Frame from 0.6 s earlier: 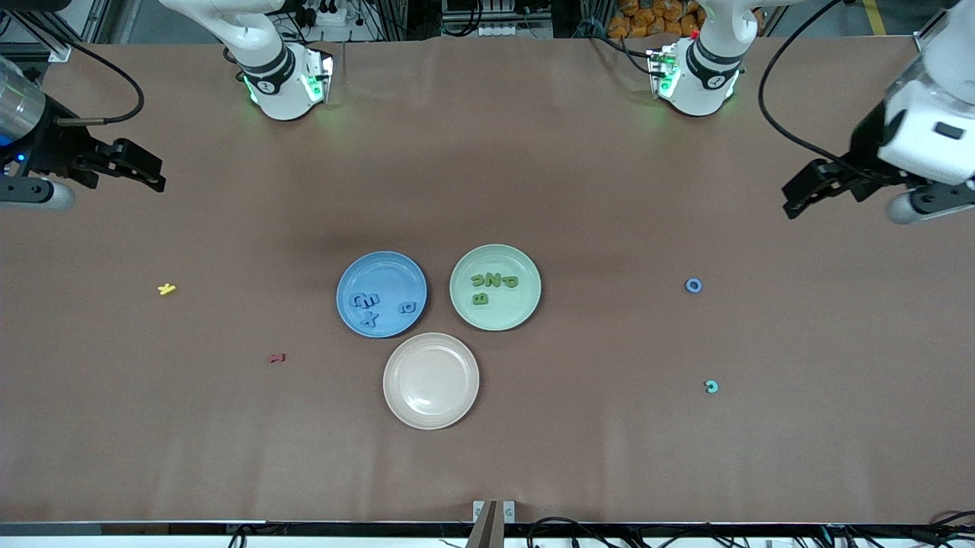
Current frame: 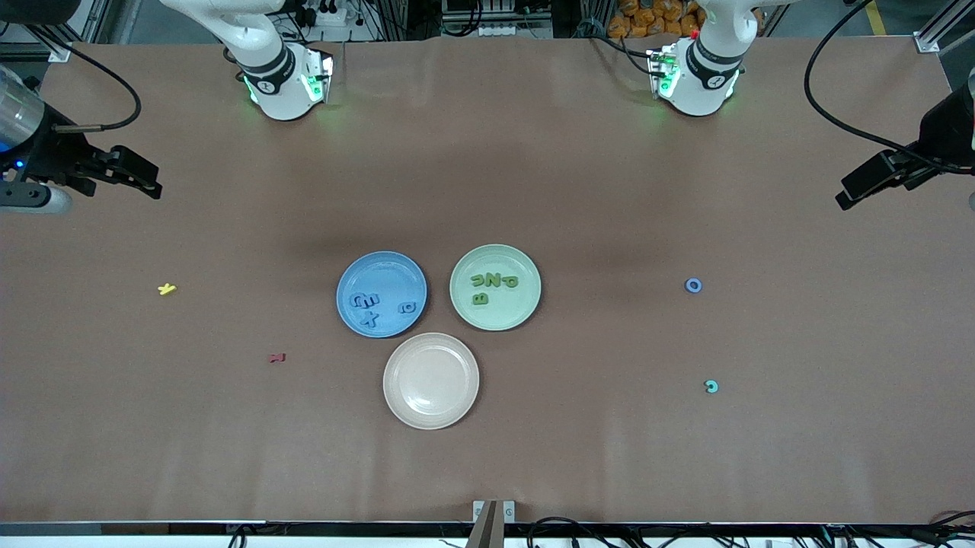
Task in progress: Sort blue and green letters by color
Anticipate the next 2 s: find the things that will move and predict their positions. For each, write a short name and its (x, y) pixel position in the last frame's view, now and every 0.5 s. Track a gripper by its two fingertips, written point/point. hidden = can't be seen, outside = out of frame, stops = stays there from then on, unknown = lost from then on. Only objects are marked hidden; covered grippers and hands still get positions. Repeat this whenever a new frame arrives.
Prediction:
robot's left gripper: (841, 205)/(899, 186) (837, 202)/(898, 188) (832, 201)/(894, 188) (815, 195)/(878, 185) (815, 191)/(878, 180)

